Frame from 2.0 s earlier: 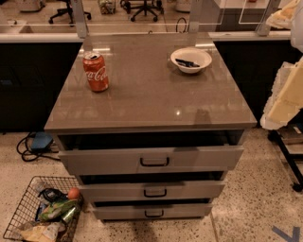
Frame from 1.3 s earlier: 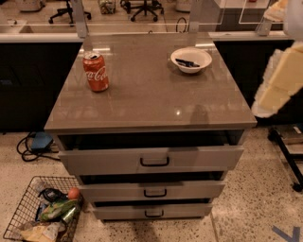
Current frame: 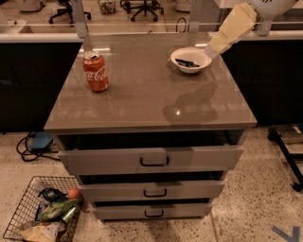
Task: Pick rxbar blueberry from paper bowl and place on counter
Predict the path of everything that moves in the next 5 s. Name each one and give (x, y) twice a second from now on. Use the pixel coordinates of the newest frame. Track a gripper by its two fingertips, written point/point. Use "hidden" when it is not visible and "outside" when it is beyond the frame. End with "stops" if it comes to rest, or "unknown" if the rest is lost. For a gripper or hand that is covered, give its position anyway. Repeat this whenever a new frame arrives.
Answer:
robot gripper: (210, 54)/(256, 0) (207, 51)/(254, 0) (191, 41)/(245, 6) (173, 35)/(233, 15) (165, 37)/(225, 24) (156, 39)/(217, 34) (152, 42)/(213, 38) (153, 43)/(210, 45) (154, 43)/(209, 50) (155, 43)/(210, 54) (155, 41)/(209, 56)

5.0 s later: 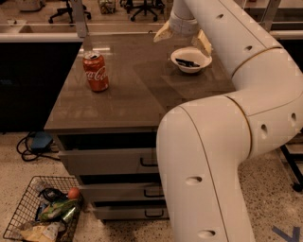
dark blue rxbar: (187, 63) (187, 63) (187, 63) (187, 63) (187, 63) (188, 63) (188, 63) (189, 65) (191, 65) (188, 61) (185, 53)
robot gripper: (155, 41)/(209, 56) (158, 44)/(211, 57) (160, 49)/(210, 58) (162, 51)/(210, 60) (162, 52)/(209, 60) (170, 55)/(204, 62) (180, 59)/(196, 63) (185, 62)/(191, 63) (187, 62)/(190, 63) (186, 58)/(189, 58) (185, 48)/(187, 48)

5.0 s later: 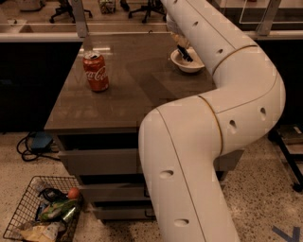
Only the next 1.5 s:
dark blue rxbar: (185, 53) (185, 58) (186, 59) (186, 60)
robot gripper: (185, 48)/(187, 48) (185, 41)/(188, 41) (186, 34)/(189, 34) (186, 28)/(190, 28)

